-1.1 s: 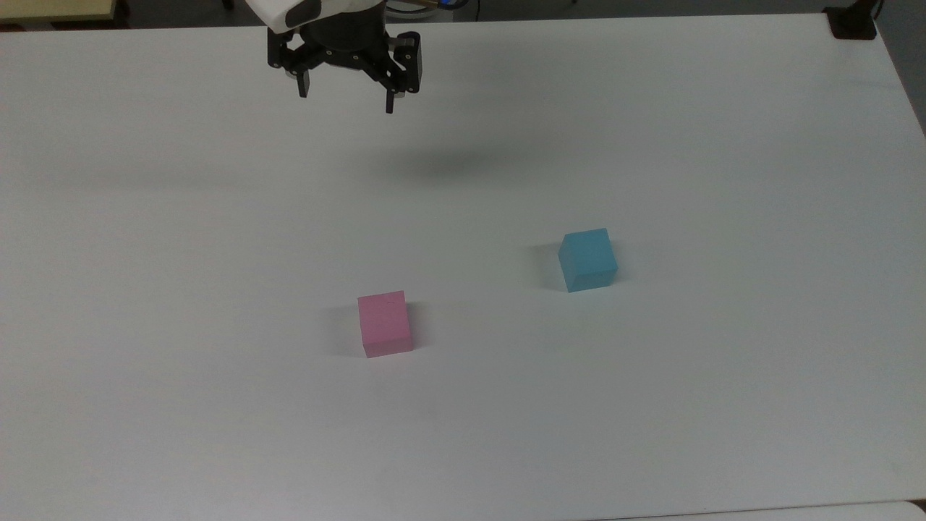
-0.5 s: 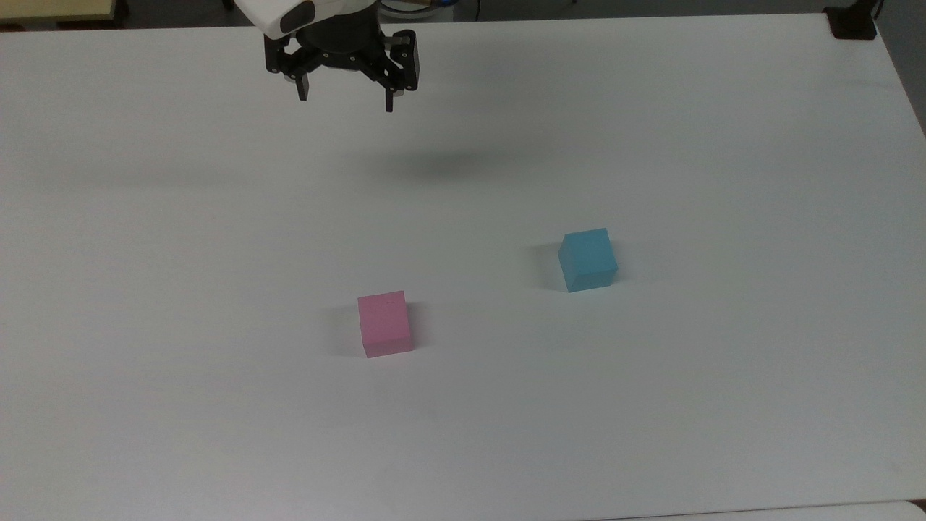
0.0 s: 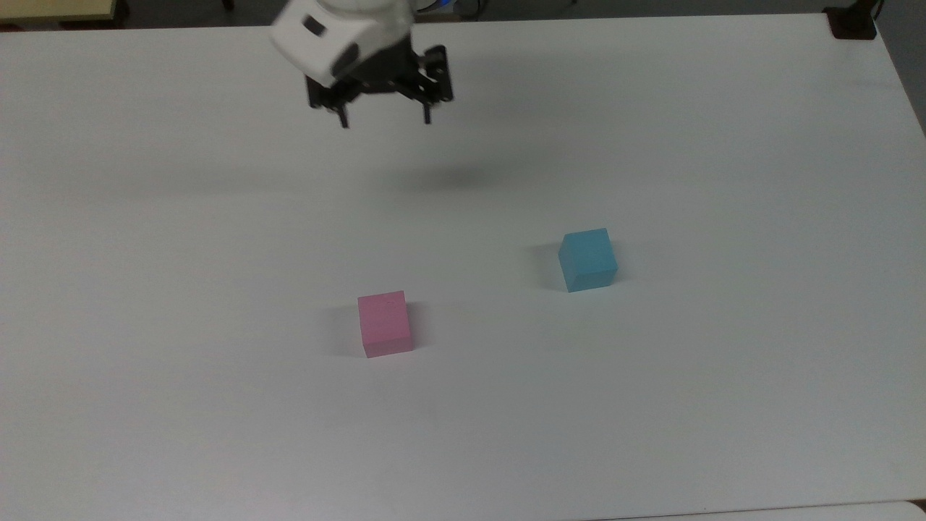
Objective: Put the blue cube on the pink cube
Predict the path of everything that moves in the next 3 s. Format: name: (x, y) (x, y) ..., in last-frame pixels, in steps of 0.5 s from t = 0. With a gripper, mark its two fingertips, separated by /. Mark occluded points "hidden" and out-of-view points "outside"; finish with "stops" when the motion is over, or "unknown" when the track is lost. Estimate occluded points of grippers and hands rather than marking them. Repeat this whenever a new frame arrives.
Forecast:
blue cube: (587, 259) (587, 259) (587, 259) (578, 261) (522, 270) (371, 279) (372, 306)
gripper: (348, 122)/(423, 119) (484, 190)/(552, 184) (549, 230)/(612, 230) (559, 258)/(609, 258) (486, 265)/(528, 265) (345, 275)/(389, 275) (346, 304)/(392, 304)

